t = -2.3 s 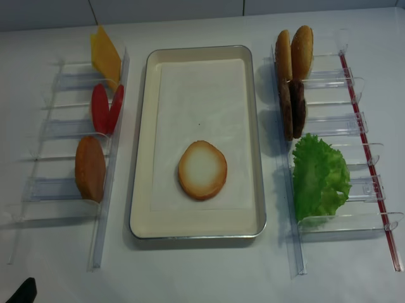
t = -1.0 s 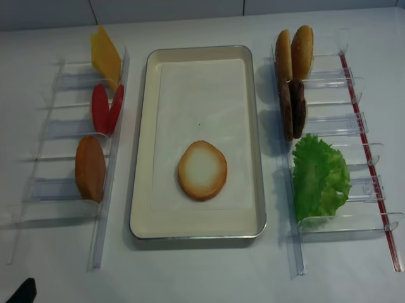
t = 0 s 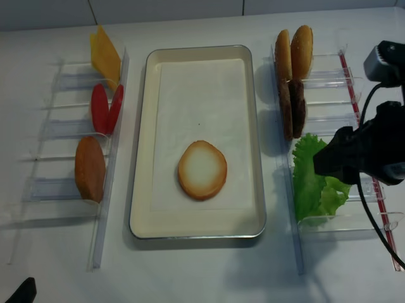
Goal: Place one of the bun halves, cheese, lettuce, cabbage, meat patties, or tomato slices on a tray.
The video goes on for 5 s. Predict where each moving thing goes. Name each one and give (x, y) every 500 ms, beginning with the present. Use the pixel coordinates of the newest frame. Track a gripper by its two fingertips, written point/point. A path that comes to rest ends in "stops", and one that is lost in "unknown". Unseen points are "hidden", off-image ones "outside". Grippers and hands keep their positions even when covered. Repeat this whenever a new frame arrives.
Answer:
green lettuce leaf: (313, 177) (312, 178) (312, 178) (308, 161) (259, 142) (204, 136) (186, 140) (177, 145) (167, 150) (169, 157) (182, 164)
right black gripper: (315, 165)/(323, 169) (315, 169)/(321, 172) (316, 172)/(320, 174) (312, 156)/(315, 158) (261, 135)/(263, 138) (203, 127)/(206, 130) (186, 129)/(188, 132) (178, 134)/(181, 137) (170, 139)/(173, 142) (175, 146)/(178, 149) (190, 153)/(193, 155)

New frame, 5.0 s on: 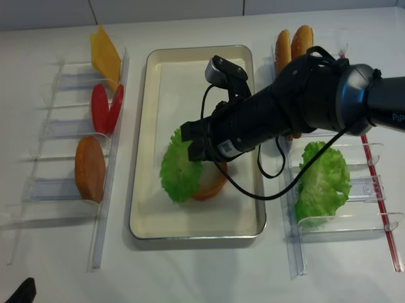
green lettuce leaf: (182, 165) (191, 158) (196, 169) (199, 170) stops
right black gripper: (189, 154)/(192, 156) (198, 147)/(202, 149) (206, 159)/(209, 161) (200, 158)/(212, 161) (211, 146)/(227, 149) (257, 121)/(268, 124) (295, 135)/(306, 139) (323, 147)/(334, 150) (376, 187)/(387, 192) outside outside

